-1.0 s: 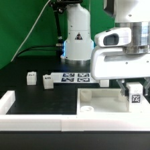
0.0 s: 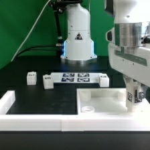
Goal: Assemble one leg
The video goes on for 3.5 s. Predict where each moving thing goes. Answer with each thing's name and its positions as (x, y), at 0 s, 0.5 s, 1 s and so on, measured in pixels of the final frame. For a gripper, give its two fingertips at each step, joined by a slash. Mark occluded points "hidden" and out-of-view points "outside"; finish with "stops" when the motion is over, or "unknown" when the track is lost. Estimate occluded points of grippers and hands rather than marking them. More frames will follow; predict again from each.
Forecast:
gripper: (131, 93)/(139, 97) (136, 93)/(138, 97) (138, 92)/(137, 98) (138, 90)/(138, 100) (139, 90)/(138, 100) (139, 90)/(139, 100) stops

